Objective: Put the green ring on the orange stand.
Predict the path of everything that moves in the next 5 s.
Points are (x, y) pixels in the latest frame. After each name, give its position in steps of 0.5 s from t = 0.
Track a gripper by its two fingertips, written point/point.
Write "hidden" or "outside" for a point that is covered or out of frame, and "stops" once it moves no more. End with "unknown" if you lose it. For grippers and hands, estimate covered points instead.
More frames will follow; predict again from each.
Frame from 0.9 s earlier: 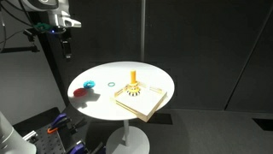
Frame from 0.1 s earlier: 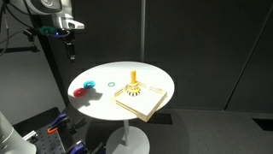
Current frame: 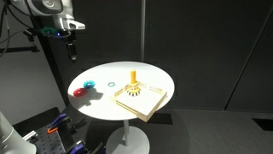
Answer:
gripper: (74, 64)/(71, 60) (87, 68)/(84, 65) (99, 74)/(95, 70) (101, 74)/(98, 70) (106, 75)/(102, 70) (110, 79)/(107, 75) (112, 83)/(108, 78) (114, 84)/(110, 80) (115, 85)/(111, 81) (115, 86)/(112, 82) (116, 85)/(113, 82)

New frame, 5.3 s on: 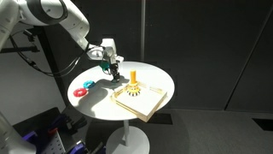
green ring: (115, 81) (121, 72) (127, 67) (132, 65) (133, 67) (132, 68) (130, 68) (131, 68) (132, 69) (134, 70) (134, 79)
gripper: (118, 82)/(116, 80) (124, 72)/(122, 70) (131, 66)/(128, 64) (136, 65)/(133, 63) (137, 68)/(135, 66) (136, 70)/(133, 67) (134, 69)/(132, 67) (135, 70)/(133, 67) (136, 70)/(134, 67) (138, 71)/(136, 68) (136, 74)/(133, 70)

